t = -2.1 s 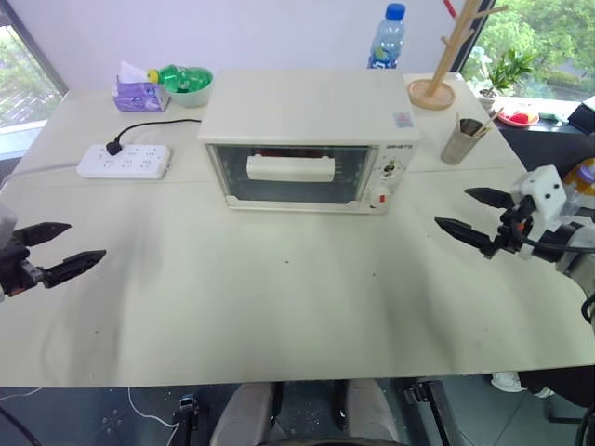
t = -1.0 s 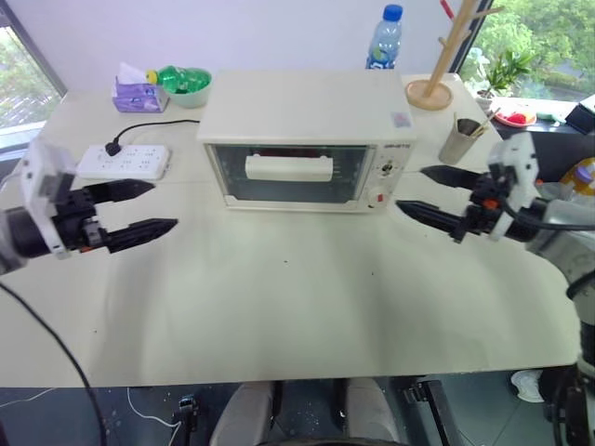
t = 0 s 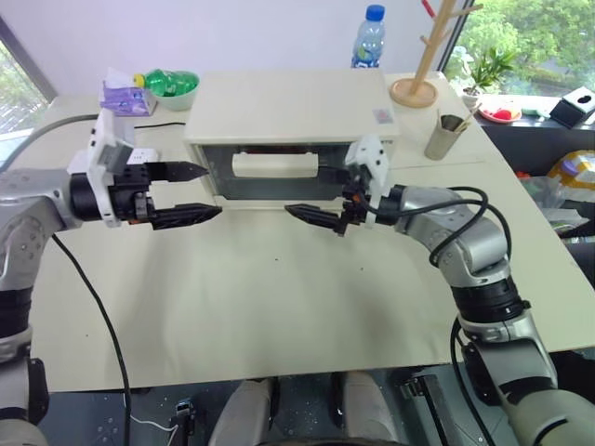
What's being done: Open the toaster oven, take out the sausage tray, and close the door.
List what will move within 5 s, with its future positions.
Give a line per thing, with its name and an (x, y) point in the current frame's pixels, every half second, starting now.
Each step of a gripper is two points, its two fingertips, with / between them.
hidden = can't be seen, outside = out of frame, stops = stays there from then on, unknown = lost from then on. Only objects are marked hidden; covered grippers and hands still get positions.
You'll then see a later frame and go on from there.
glass oven door with white handle: (278, 176) (276, 185) (277, 195) (278, 198) (281, 213) (284, 234) (287, 241) (282, 240) (281, 241) stops
left gripper: (209, 171)/(222, 209) (208, 149)/(218, 174) (227, 152)/(226, 159) (232, 175)/(231, 183) (240, 198)/(236, 205) (248, 228)/(243, 233) (237, 223)/(236, 232) (206, 181)/(222, 209) (206, 185)/(226, 212) (212, 185)/(231, 212) (219, 181)/(239, 208)
right gripper: (299, 171)/(284, 207) (297, 187)/(281, 225) (299, 204)/(284, 243) (316, 211)/(301, 248) (377, 218)/(358, 252) (406, 203)/(386, 236) (400, 192)/(377, 224) (378, 185)/(357, 216) (323, 179)/(314, 198) (288, 178)/(286, 190) (282, 171)/(281, 185)

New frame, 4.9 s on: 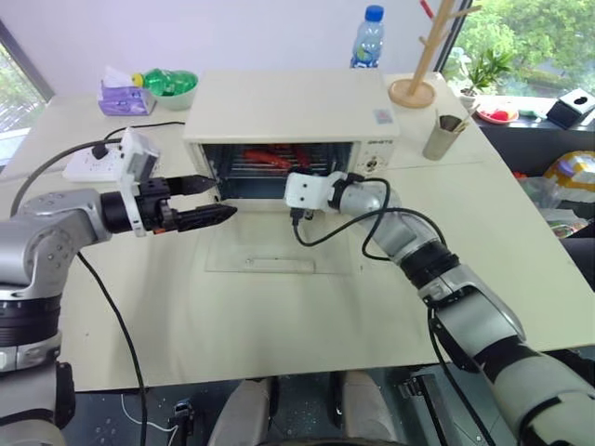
glass oven door with white handle: (278, 241) (270, 239) (270, 239) (272, 234) (268, 237) stops
metal baking tray: (279, 161) (271, 159) (272, 161) (274, 171) (270, 172) (270, 172) (269, 164) stops
red sausage: (267, 159) (258, 156) (259, 158) (259, 175) (255, 177) (255, 177) (255, 166) stops
red sausage: (269, 144) (260, 142) (261, 144) (261, 158) (257, 158) (256, 158) (259, 147) stops
red sausage: (301, 154) (292, 152) (293, 155) (295, 168) (293, 164) (295, 164) (296, 155) stops
left gripper: (218, 182)/(238, 209) (227, 175)/(245, 202) (222, 169)/(238, 190) (231, 160)/(241, 179) stops
right gripper: (284, 171)/(283, 186) (273, 171)/(273, 181) (277, 174)/(277, 180) (279, 192)/(280, 197) (284, 197)/(285, 210) (279, 192)/(281, 206) (283, 164)/(279, 190) (280, 170)/(279, 193) (280, 171)/(280, 188) (281, 173)/(281, 183) (282, 178)/(283, 184)

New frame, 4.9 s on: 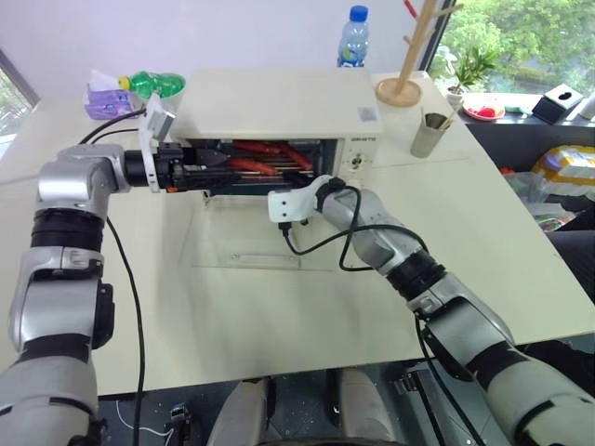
glass oven door with white handle: (266, 237) (270, 237) (274, 236) (270, 237) (273, 237) (275, 237) (276, 237) (276, 237) (277, 237) (279, 238) (281, 229)
metal baking tray: (267, 164) (270, 178) (276, 195) (281, 212) (281, 227) (278, 236) (277, 238) (283, 240) (261, 255) (194, 263) (135, 272)
red sausage: (253, 166) (258, 182) (264, 201) (267, 228) (267, 246) (266, 255) (266, 258) (273, 262) (256, 275) (204, 282) (155, 290)
red sausage: (257, 147) (259, 163) (263, 179) (260, 200) (255, 213) (250, 218) (250, 221) (261, 230) (241, 250) (178, 266) (121, 283)
red sausage: (296, 156) (299, 171) (307, 185) (307, 197) (305, 206) (302, 212) (302, 214) (308, 223) (289, 231) (229, 224) (173, 222)
left gripper: (230, 157)/(242, 177) (232, 159)/(243, 180) (229, 161)/(238, 181) (197, 171)/(203, 182) (196, 220)/(199, 228) (230, 244)/(223, 257) (247, 237)/(240, 247) (252, 241)/(247, 250) (234, 259)/(229, 267) (174, 279)/(172, 287) (121, 297)/(120, 305)
right gripper: (282, 175)/(283, 180) (286, 193)/(288, 199) (297, 210)/(299, 216) (304, 225)/(307, 230) (307, 236)/(311, 241) (306, 243)/(309, 248) (306, 243)/(310, 251) (312, 239)/(320, 262) (333, 238)/(330, 270) (359, 228)/(348, 255) (371, 222)/(357, 245)

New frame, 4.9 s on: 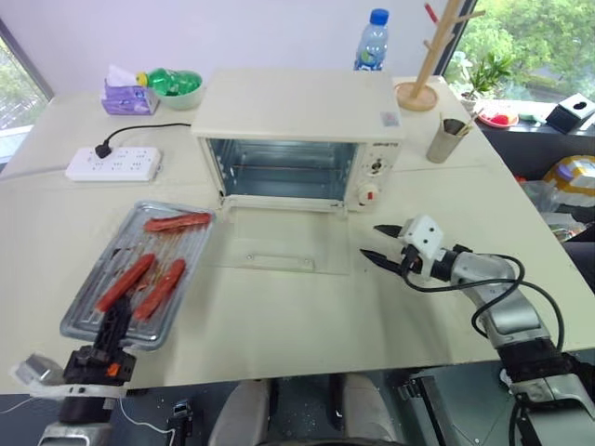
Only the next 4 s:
glass oven door with white handle: (281, 239) (282, 192) (282, 172) (282, 171) (283, 171) (283, 171) (286, 172) (285, 173) (271, 174)
metal baking tray: (140, 272) (115, 273) (141, 271) (209, 276) (260, 281) (289, 282) (291, 280) (289, 282) (281, 283)
red sausage: (160, 290) (137, 291) (161, 291) (219, 296) (258, 302) (280, 305) (283, 303) (283, 302) (275, 304)
red sausage: (126, 282) (101, 284) (130, 276) (205, 270) (263, 267) (300, 262) (306, 258) (308, 259) (298, 259)
red sausage: (178, 222) (154, 223) (186, 226) (264, 239) (319, 260) (347, 275) (347, 277) (343, 280) (335, 279)
left gripper: (125, 296)/(125, 305) (101, 299)/(101, 307) (125, 291)/(124, 299) (185, 283)/(183, 292) (230, 279)/(225, 286) (256, 275)/(251, 281) (261, 270)/(254, 277) (249, 270)/(241, 283) (176, 287)/(189, 296)
right gripper: (373, 227)/(360, 250) (362, 202)/(346, 225) (358, 220)/(344, 245) (370, 254)/(362, 293) (399, 270)/(389, 317) (417, 277)/(401, 323) (413, 274)/(395, 319) (409, 270)/(390, 313) (404, 263)/(388, 305)

